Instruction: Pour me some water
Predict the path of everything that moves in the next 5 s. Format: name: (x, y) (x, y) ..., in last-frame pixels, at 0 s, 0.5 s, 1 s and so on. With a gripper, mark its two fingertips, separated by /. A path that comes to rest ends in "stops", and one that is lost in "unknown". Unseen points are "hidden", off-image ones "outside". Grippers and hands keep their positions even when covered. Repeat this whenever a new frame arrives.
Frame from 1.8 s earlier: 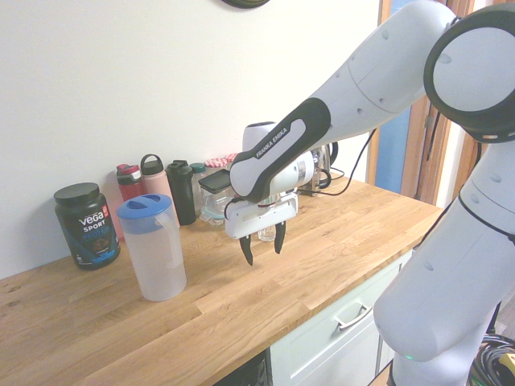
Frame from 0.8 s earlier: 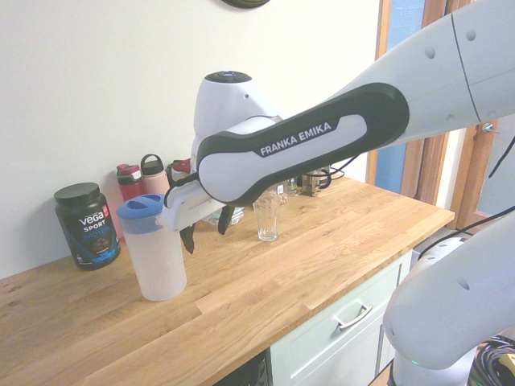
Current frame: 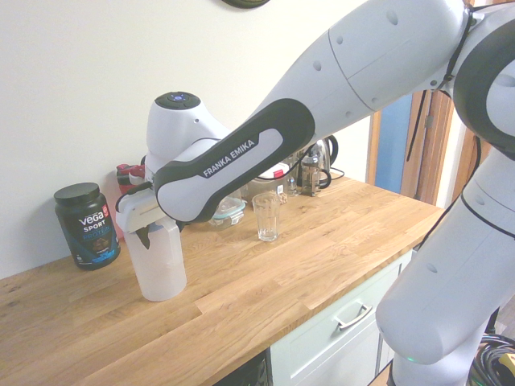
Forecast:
translucent pitcher with blue lid: (154, 247) (150, 247) (148, 247) (157, 245) (194, 240) (246, 227) (278, 215) (295, 209) (312, 204) (315, 195) (322, 185)
white gripper with black fingers: (148, 249)/(179, 232) (152, 249)/(175, 234) (156, 247)/(172, 234) (168, 242)/(180, 230) (206, 234)/(218, 222) (260, 222)/(270, 209) (295, 208)/(302, 197) (313, 200)/(319, 191) (331, 192)/(335, 185) (333, 178)/(337, 173) (333, 164)/(335, 160)

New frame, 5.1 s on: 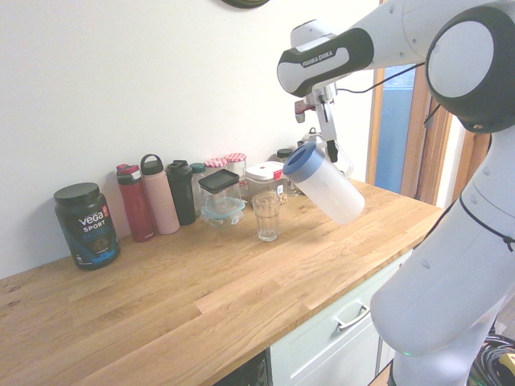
translucent pitcher with blue lid: (323, 183) (319, 188) (318, 186) (317, 182) (318, 169) (316, 182) (309, 191) (260, 206) (205, 221) (154, 236) (151, 241)
white gripper with black fingers: (333, 162)/(336, 158) (325, 167)/(328, 164) (321, 166)/(325, 163) (322, 164)/(325, 161) (332, 157)/(336, 153) (332, 167)/(337, 162) (325, 182)/(332, 176) (274, 200)/(282, 192) (217, 217)/(225, 208) (163, 234)/(172, 224) (160, 240)/(171, 230)

